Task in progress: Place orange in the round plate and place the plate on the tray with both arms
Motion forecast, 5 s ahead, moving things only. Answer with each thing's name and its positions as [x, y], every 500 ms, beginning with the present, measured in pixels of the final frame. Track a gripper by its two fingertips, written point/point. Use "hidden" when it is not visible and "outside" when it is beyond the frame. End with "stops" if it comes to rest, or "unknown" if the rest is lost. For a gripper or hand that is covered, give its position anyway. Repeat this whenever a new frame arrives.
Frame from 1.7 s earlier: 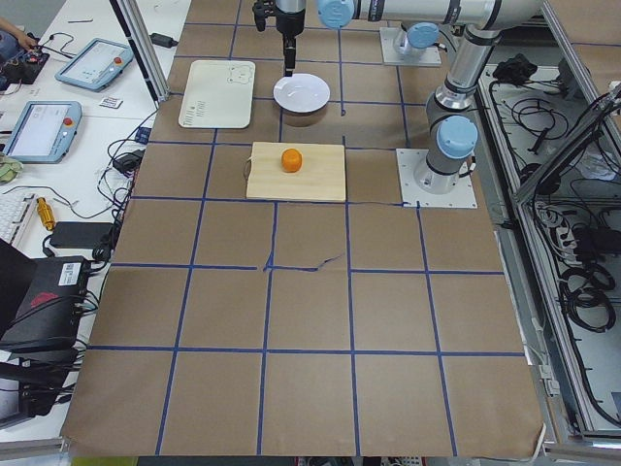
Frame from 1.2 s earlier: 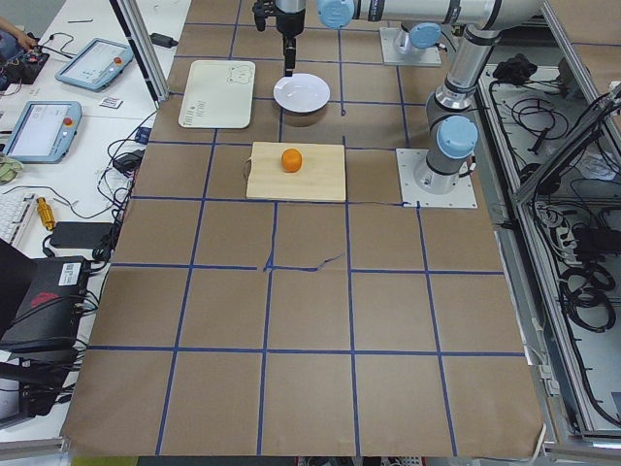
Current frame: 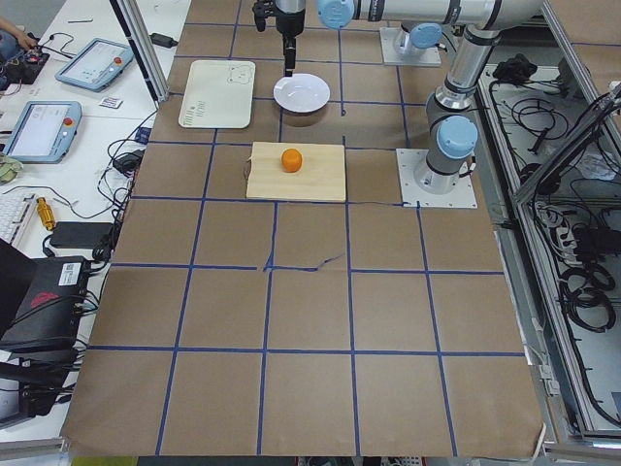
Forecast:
orange: [291, 160] [291, 160] [291, 161] [289, 162] [287, 163] [285, 161] [284, 153] [293, 126] [301, 99] [304, 90] [303, 92]
robot's left gripper: [290, 78]/[288, 59] [294, 81]/[292, 62] [306, 114]/[302, 97] [302, 160]/[301, 143] [299, 175]/[298, 157] [294, 174]/[294, 158] [288, 164]/[289, 151] [297, 126]/[296, 114] [311, 99]/[307, 88] [310, 99]/[305, 87] [308, 88]/[302, 73]

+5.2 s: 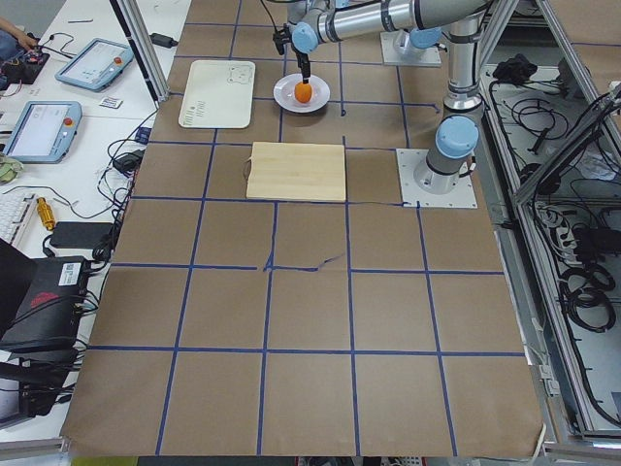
orange: [303, 92] [303, 92] [303, 92] [303, 92] [302, 94] [301, 97] [292, 100] [275, 87] [251, 73] [233, 77] [220, 85]
white round plate: [302, 93] [302, 93] [302, 93] [302, 93] [301, 94] [300, 96] [298, 97] [278, 82] [246, 69] [228, 72] [217, 79]
robot's left gripper: [304, 81]/[300, 66] [287, 63]/[289, 46] [288, 63]/[291, 44] [294, 67]/[295, 48] stops
robot's right gripper: outside [288, 40]/[291, 33] [294, 69]/[297, 64] [296, 82]/[301, 78] [300, 87]/[305, 83] [304, 91]/[307, 88] [305, 92]/[305, 91] [287, 78]/[288, 78] [250, 63]/[251, 63] [231, 69]/[232, 69] [227, 71]/[229, 71]

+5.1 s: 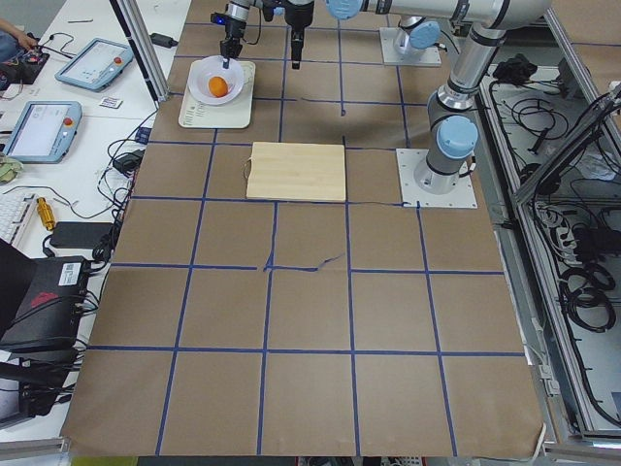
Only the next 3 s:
robot's right gripper: [226, 70]/[229, 70] [219, 59]/[229, 57] [235, 33]/[240, 23] [269, 1]/outside outside outside outside

